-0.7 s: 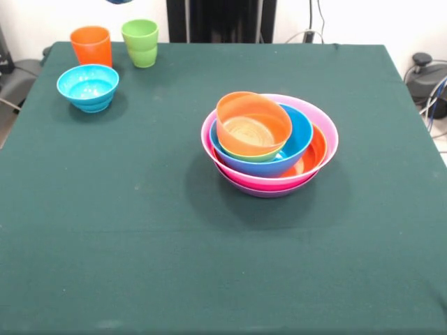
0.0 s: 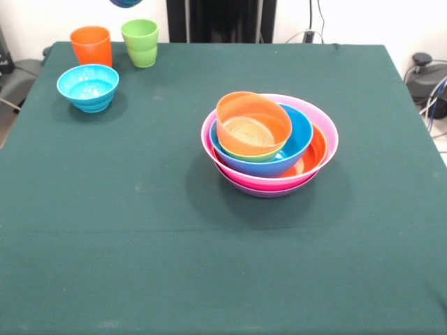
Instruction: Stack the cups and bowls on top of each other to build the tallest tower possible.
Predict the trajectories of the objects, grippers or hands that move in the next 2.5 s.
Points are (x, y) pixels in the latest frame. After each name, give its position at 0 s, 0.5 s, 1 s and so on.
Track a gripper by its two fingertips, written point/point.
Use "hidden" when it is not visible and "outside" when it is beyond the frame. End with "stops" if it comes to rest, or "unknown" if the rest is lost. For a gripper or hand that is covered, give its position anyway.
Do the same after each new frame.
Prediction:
small dark blue bowl: (126, 1) (163, 5) (194, 22) (213, 45) (206, 42) (193, 33)
gripper: outside outside (171, 13)/(171, 13) (193, 41)/(193, 41) (181, 33)/(181, 33) (167, 21)/(167, 21)

